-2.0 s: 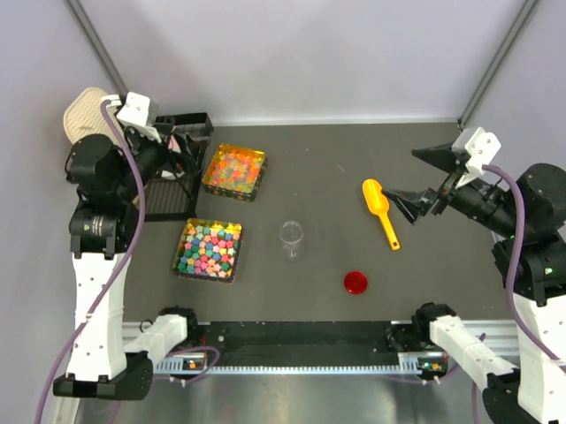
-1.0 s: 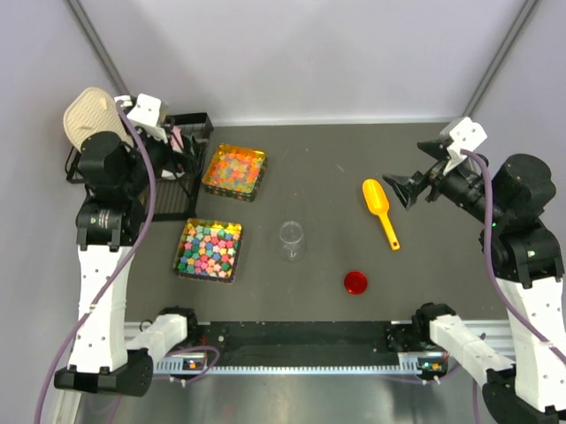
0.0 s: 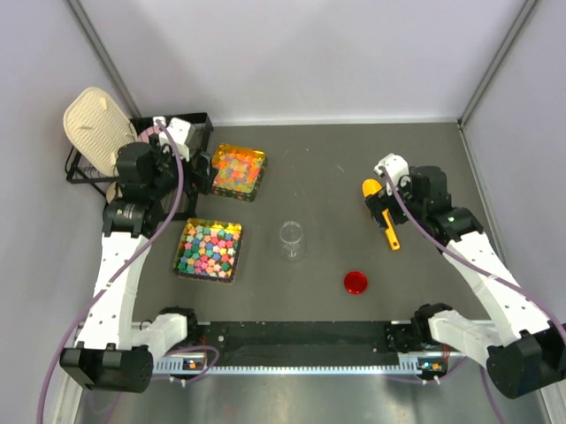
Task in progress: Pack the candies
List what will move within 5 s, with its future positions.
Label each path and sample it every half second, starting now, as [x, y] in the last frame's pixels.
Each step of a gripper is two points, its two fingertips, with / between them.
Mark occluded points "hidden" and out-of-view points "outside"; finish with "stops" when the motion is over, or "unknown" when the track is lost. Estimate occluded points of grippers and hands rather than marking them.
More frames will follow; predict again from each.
yellow plastic scoop: [379, 211] [379, 211] [379, 211] [379, 211] [379, 211] [374, 212] [363, 202] [343, 177] [327, 186] [316, 186] [312, 190]
robot's left gripper: [186, 157]/[217, 169] [187, 157]/[218, 170] [188, 154]/[219, 168] [189, 154]/[219, 169] [191, 154]/[222, 168] [191, 146]/[222, 158] [196, 145]/[225, 157] [230, 145]/[256, 159] [259, 151]/[278, 167] [277, 163]/[291, 179] [282, 171]/[290, 179]
robot's right gripper: [373, 214]/[400, 195] [384, 221]/[410, 203] [380, 227]/[405, 211] [378, 230]/[399, 217] [380, 235]/[394, 226] [383, 232]/[387, 229] [377, 224]/[381, 220] [360, 196]/[364, 191] [349, 201]/[352, 195] [340, 199]/[343, 193] [335, 202]/[338, 196]

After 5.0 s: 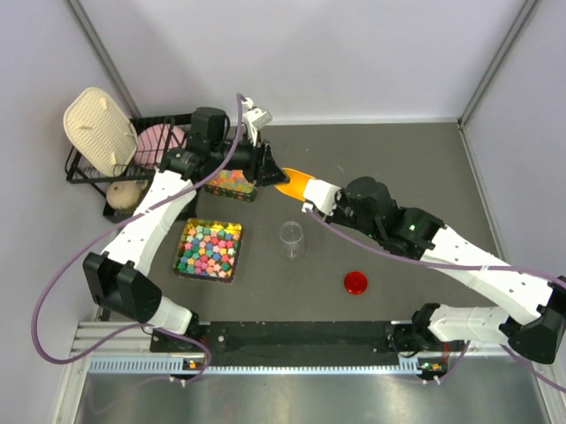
robot's left gripper: [283, 172]/[289, 179] [288, 179]/[288, 179] [290, 182]/[290, 182] [292, 187]/[292, 187] [290, 188]/[290, 188] [291, 187]/[291, 187] [290, 188]/[291, 188] stops
robot's right gripper: [335, 202]/[338, 196] [335, 203]/[338, 196] [333, 207]/[337, 197] [324, 209]/[330, 194] [320, 204]/[323, 196] [319, 208]/[324, 194] [317, 213]/[325, 191] [318, 206]/[324, 191] [318, 203]/[321, 196] [314, 204]/[317, 196] [314, 204]/[316, 198]

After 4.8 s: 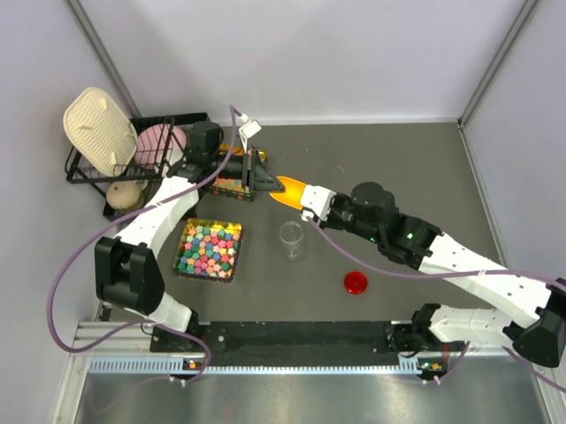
yellow plastic scoop: [310, 199] [310, 199] [322, 192] [346, 181] [346, 186] [345, 188] stops
tin of orange translucent candies: [234, 172] [234, 172] [234, 172] [234, 172] [234, 172] [234, 172] [235, 173] [239, 174] [247, 176] stops
robot's left gripper: [286, 189]/[286, 189] [284, 186]/[286, 190] [259, 156]/[275, 165] [236, 151]/[261, 156] [220, 147]/[246, 153] [209, 156]/[233, 161] [210, 162]/[231, 167] [213, 168]/[226, 170] [225, 179]/[235, 180] [223, 159]/[239, 161] [220, 165]/[231, 167]
robot's right gripper: [313, 204]/[316, 198] [312, 205]/[315, 198] [330, 195]/[334, 189] [355, 185]/[360, 180] [355, 191]/[360, 186] [354, 193]/[359, 188] stops

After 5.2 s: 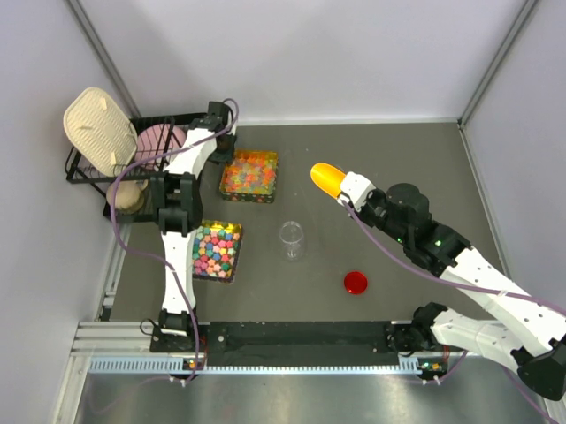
yellow plastic scoop: [343, 192] [342, 192] [339, 190] [325, 177] [307, 150] [302, 146] [292, 156] [282, 167] [277, 172] [273, 174] [270, 176]
tin of orange translucent candies: [249, 176] [248, 176] [248, 176] [253, 177] [265, 176] [268, 171] [269, 172] [273, 176] [271, 175] stops
robot's left gripper: [219, 164]/[228, 166] [220, 167]/[225, 168] [227, 168]/[227, 168] [233, 169]/[233, 169] [251, 166]/[251, 166] [253, 164]/[253, 164] [244, 162]/[244, 162] [252, 166]/[252, 166] stops
robot's right gripper: [352, 197]/[356, 191] [352, 197]/[356, 192] [351, 197]/[355, 192] [340, 184]/[343, 178] [325, 152]/[328, 146] [326, 143]/[328, 136] [317, 153]/[317, 147] [310, 165]/[309, 159] [307, 170]/[306, 165] [297, 174]/[294, 169] [287, 178]/[286, 173]

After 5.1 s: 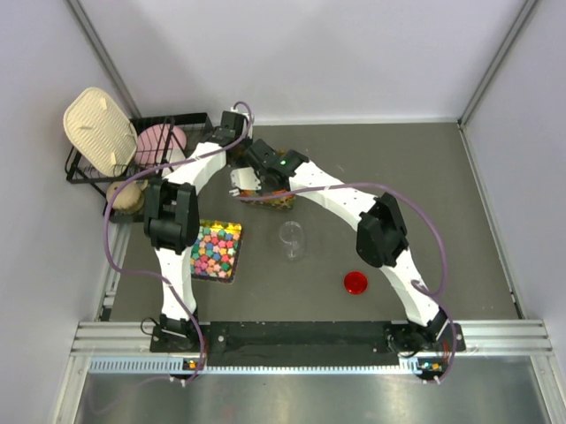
yellow plastic scoop: [270, 177] [269, 179] [270, 184] [275, 187] [293, 183] [317, 187] [333, 197] [329, 216] [325, 224] [320, 225] [317, 225]
tin of orange translucent candies: [268, 178] [266, 177] [264, 178] [261, 175] [253, 172] stops
robot's left gripper: [249, 166]/[249, 166] [247, 166]/[247, 166] [240, 165]/[240, 165] [238, 164]/[238, 164] [229, 163]/[229, 163] [224, 160]/[224, 160] [225, 161]/[225, 161] [227, 163]/[227, 163] stops
robot's right gripper: [285, 179]/[284, 174] [278, 186]/[278, 181] [279, 192]/[280, 187] [283, 192]/[284, 187] [296, 188]/[298, 184] [323, 183]/[325, 178] [342, 208]/[343, 202] [344, 223]/[344, 216] stops

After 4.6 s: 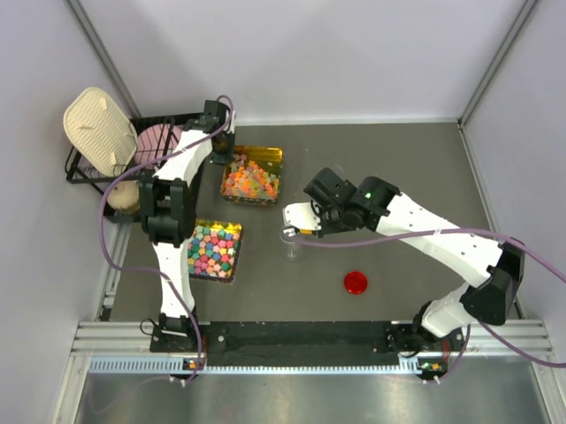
yellow plastic scoop: [319, 225] [317, 225] [314, 223] [304, 206] [284, 176] [278, 173] [275, 175] [273, 177] [269, 183] [268, 187] [268, 192]
tin of orange translucent candies: [252, 175] [252, 175] [252, 175] [252, 175] [254, 176] [258, 177] [259, 178] [258, 180] [259, 182] stops
robot's left gripper: [229, 166]/[229, 166] [229, 166]/[229, 166] [229, 166]/[229, 166] [230, 166]/[230, 166] [235, 165]/[235, 165] [236, 163]/[236, 163] [239, 164]/[239, 164] [238, 167]/[238, 167] [239, 167]/[239, 167] [240, 169]/[240, 169] [240, 172]/[240, 172]
robot's right gripper: [341, 220]/[340, 213] [341, 221]/[340, 214] [341, 218]/[340, 212] [332, 200]/[330, 193] [299, 168]/[297, 162] [297, 164]/[295, 159] [293, 166]/[291, 161] [288, 176]/[286, 170] [279, 186]/[278, 180] [272, 192]/[272, 187] [276, 200]/[277, 194]

